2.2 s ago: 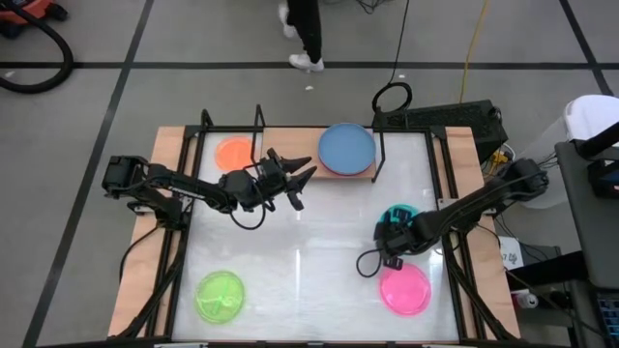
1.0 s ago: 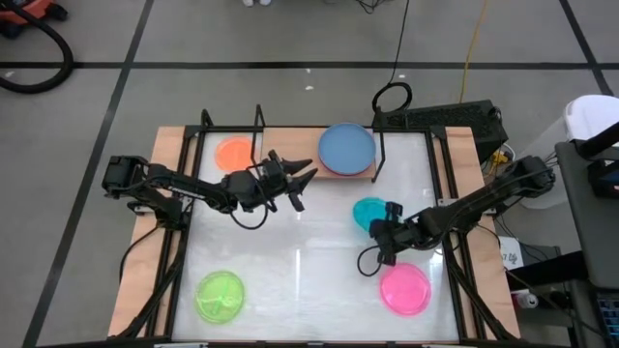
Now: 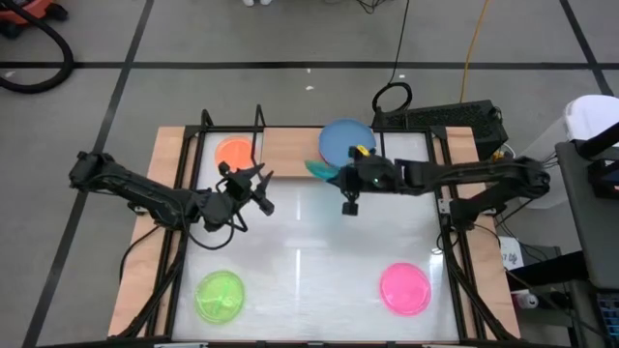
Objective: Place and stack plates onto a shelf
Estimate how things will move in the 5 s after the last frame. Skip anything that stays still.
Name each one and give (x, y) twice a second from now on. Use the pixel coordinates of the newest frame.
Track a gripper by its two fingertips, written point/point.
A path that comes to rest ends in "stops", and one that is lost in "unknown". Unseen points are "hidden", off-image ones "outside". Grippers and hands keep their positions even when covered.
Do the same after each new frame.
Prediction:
teal translucent plate: (326, 172) (306, 161) (291, 146) (293, 150) stops
robot's left gripper: (265, 164)/(273, 171) (267, 168)/(275, 175) (253, 165)/(261, 171) (255, 167)/(262, 173) (255, 166)/(263, 172) (268, 178)/(275, 185) (273, 186)/(279, 193) (242, 181)/(249, 189) (235, 177)/(240, 185) (234, 176)/(237, 184) (233, 166)/(236, 174)
robot's right gripper: (328, 181)/(328, 181) (306, 177)/(306, 177) (289, 162)/(289, 162) (289, 166)/(289, 166) (289, 172)/(290, 167) (323, 204)/(322, 196) (367, 231)/(367, 223) (373, 243)/(372, 235) stops

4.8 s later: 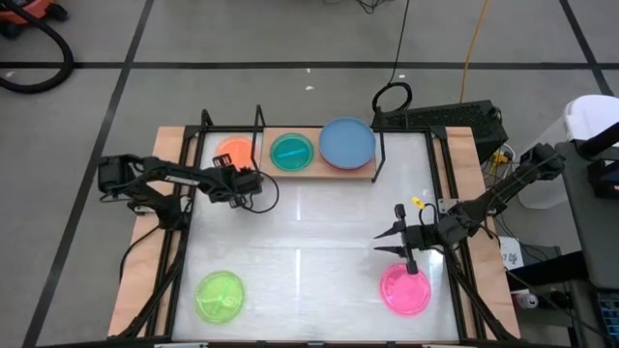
orange translucent plate: (235, 155) (235, 155) (234, 156) (232, 158) (229, 159) (239, 129) (288, 121) (298, 145) (294, 151) stops
robot's left gripper: (233, 171)/(236, 178) (231, 165)/(234, 172) (236, 174)/(236, 174) (236, 193)/(236, 193) (237, 183)/(237, 183) (246, 150)/(246, 150) (289, 144)/(289, 144) (297, 164)/(297, 164) (292, 167)/(293, 171) (305, 161)/(307, 167) (304, 176)/(307, 182)

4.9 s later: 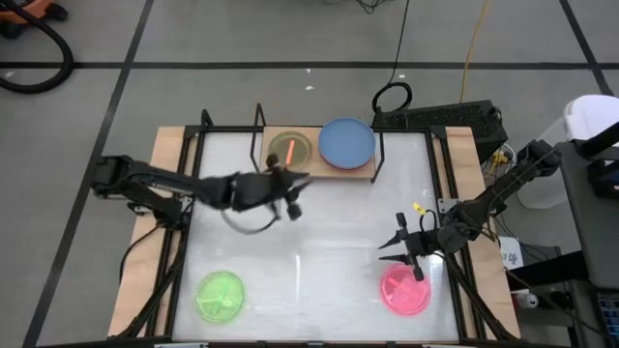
pink translucent plate: (404, 289) (404, 289) (404, 289) (404, 289) (404, 289) (404, 289) (404, 289) (404, 289) (397, 286) (355, 251) (324, 175)
robot's left gripper: (310, 173)/(313, 179) (294, 180)/(295, 187) (296, 181)/(298, 188) (296, 179)/(298, 186) (297, 180)/(299, 187) (299, 184)/(301, 191) (300, 190)/(302, 197) (300, 195)/(302, 201) (300, 192)/(302, 198) (293, 178)/(295, 184) (284, 170)/(286, 176)
robot's right gripper: (379, 257)/(377, 249) (372, 239)/(371, 231) (379, 240)/(377, 233) (387, 258)/(385, 252) (392, 266)/(389, 257) (390, 266)/(388, 257) (392, 269)/(390, 260) (395, 271)/(393, 264) (392, 265)/(392, 264) (358, 236)/(358, 236) (340, 151)/(340, 151)

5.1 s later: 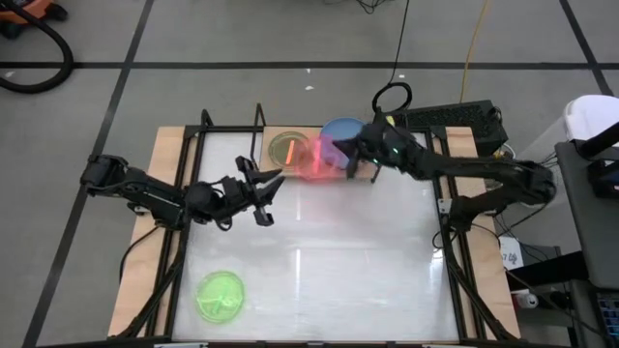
pink translucent plate: (318, 158) (291, 139) (291, 143) (290, 151) stops
robot's left gripper: (281, 170)/(284, 177) (271, 168)/(276, 174) (277, 176)/(281, 183) (277, 177)/(281, 183) (277, 183)/(281, 189) (277, 181)/(281, 187) (282, 184)/(285, 191) (268, 219)/(269, 226) (246, 253)/(246, 259) (230, 270)/(230, 276) (230, 271)/(229, 277)
robot's right gripper: (334, 142)/(334, 142) (306, 124)/(306, 124) (306, 128)/(306, 128) (302, 132)/(305, 127) (334, 197)/(333, 188) (372, 233)/(368, 223) stops

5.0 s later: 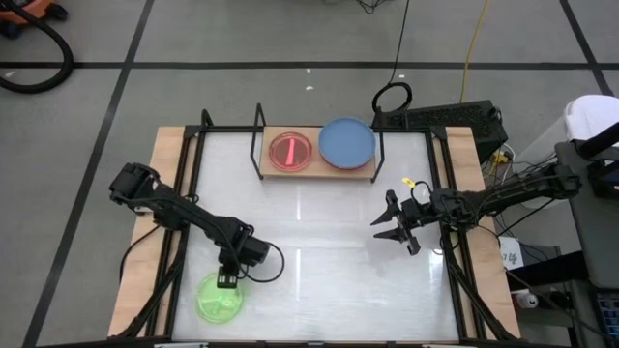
green translucent plate: (220, 297) (226, 298) (251, 270) (291, 199) (296, 148) (288, 136) (284, 146) (278, 150) (278, 150) (284, 151) (290, 151)
robot's left gripper: (230, 271)/(229, 277) (233, 275)/(233, 276) (258, 266)/(258, 266) (293, 190)/(294, 190) (273, 130)/(273, 130) (269, 126)/(270, 126) (269, 127)/(272, 129) (270, 123)/(275, 125) (286, 137)/(289, 141) (284, 154)/(286, 159) (302, 146)/(305, 150)

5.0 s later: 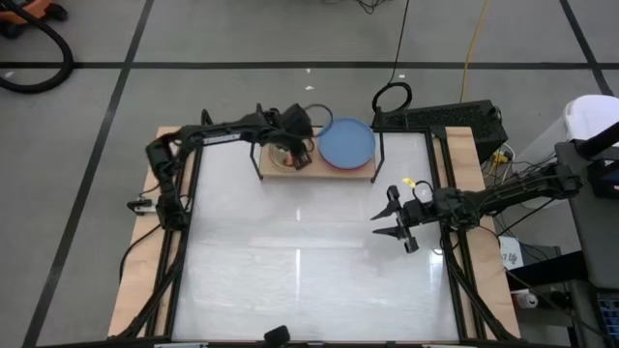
robot's left gripper: (302, 146)/(305, 150) (280, 119)/(283, 124) (264, 166)/(265, 171) (257, 186)/(257, 191) (245, 188)/(244, 194) (234, 177)/(235, 182) (240, 183)/(241, 188) stops
robot's right gripper: (373, 230)/(370, 220) (388, 236)/(383, 226) (398, 214)/(396, 204) (389, 212)/(389, 204) (392, 213)/(391, 204) (395, 205)/(395, 196) (390, 210)/(389, 201) (388, 212)/(388, 203) (388, 208)/(388, 207) (388, 208)/(388, 207) (393, 200)/(393, 200)

